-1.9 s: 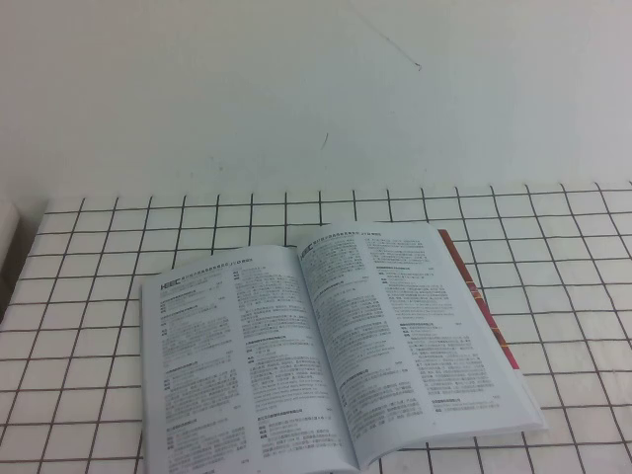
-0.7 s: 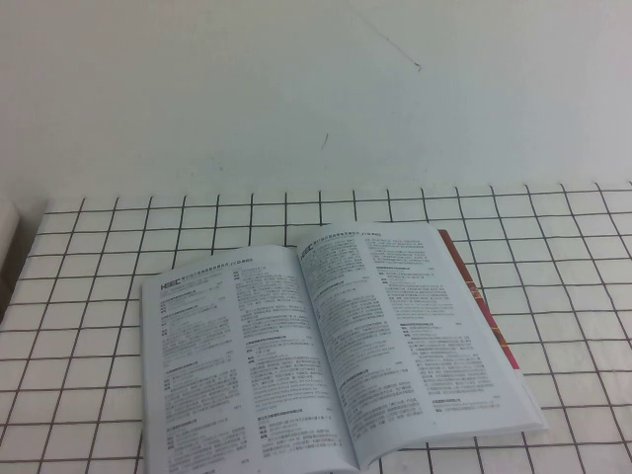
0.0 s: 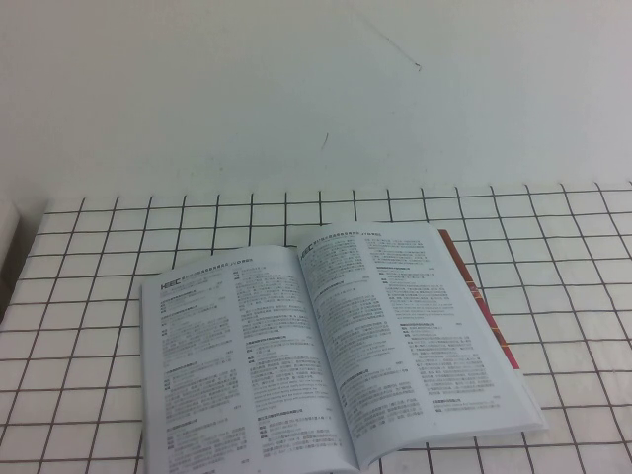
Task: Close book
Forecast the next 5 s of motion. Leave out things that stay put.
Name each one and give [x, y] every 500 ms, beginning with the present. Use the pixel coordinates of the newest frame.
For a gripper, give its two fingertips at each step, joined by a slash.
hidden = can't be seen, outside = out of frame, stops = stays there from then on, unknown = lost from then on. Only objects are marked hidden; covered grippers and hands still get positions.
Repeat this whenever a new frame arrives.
HEEC show catalogue book: [330, 354] [330, 354] [330, 354] [330, 354] [330, 354] [330, 354] [330, 354] [332, 355] [334, 355] [346, 350] [365, 340]
left gripper: outside outside outside outside outside outside [75, 395]/[78, 417] [118, 387]/[120, 406] [128, 361]/[131, 378] [170, 332]/[174, 349] [236, 304]/[240, 320]
right gripper: outside outside outside outside outside outside [504, 271]/[512, 289] [406, 316]/[417, 333] [397, 324]/[409, 340] [397, 323]/[408, 339] [396, 322]/[406, 337]

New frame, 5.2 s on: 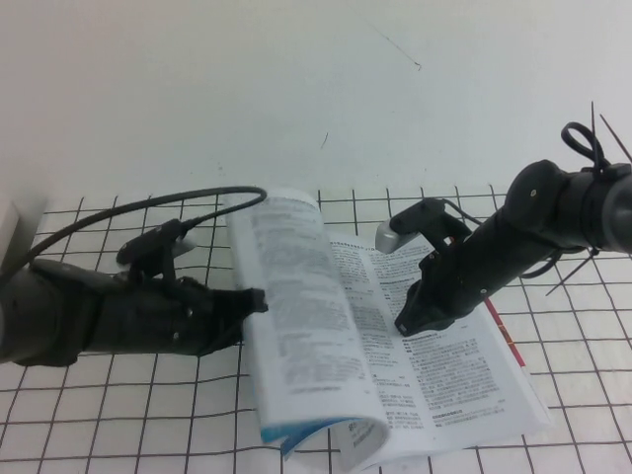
HEEC show catalogue book: [373, 336] [405, 330] [419, 342] stops
left gripper: [263, 292]/[267, 308] [296, 265]/[298, 285] [261, 260]/[255, 291] [94, 281]/[120, 325] outside outside outside outside outside outside outside

